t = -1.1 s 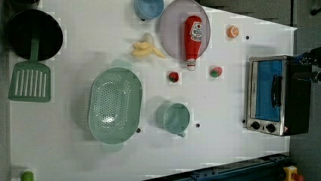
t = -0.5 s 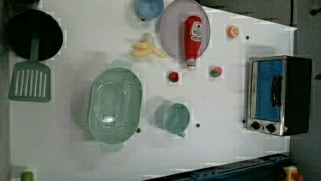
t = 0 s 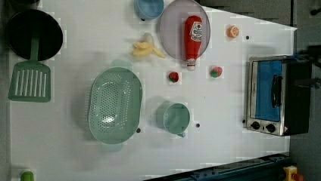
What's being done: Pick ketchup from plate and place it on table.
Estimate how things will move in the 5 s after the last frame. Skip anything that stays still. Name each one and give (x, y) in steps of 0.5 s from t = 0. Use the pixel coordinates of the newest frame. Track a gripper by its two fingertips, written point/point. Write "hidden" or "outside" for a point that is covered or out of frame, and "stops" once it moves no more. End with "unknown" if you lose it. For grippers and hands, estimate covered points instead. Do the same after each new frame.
red ketchup bottle: (193, 41) (193, 41) (193, 41) (193, 41) (195, 39) (196, 38) (207, 39) (243, 45) (281, 61) (252, 90) (221, 98)
black robot gripper: (284, 59)/(294, 82) (233, 55)/(248, 71) (211, 47)/(223, 57) (194, 41)/(203, 46) (190, 38)/(198, 42) (190, 37)/(198, 40) (199, 36)/(208, 40) (235, 40)/(245, 45) (274, 55)/(283, 60) (244, 84)/(254, 89) (214, 94)/(223, 98)

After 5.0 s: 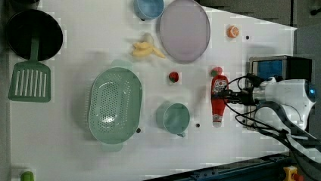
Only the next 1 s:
red ketchup bottle: (219, 99) (214, 102) (210, 106)
black robot gripper: (212, 95)/(220, 99) (223, 90)/(236, 97) (232, 86)/(247, 96)

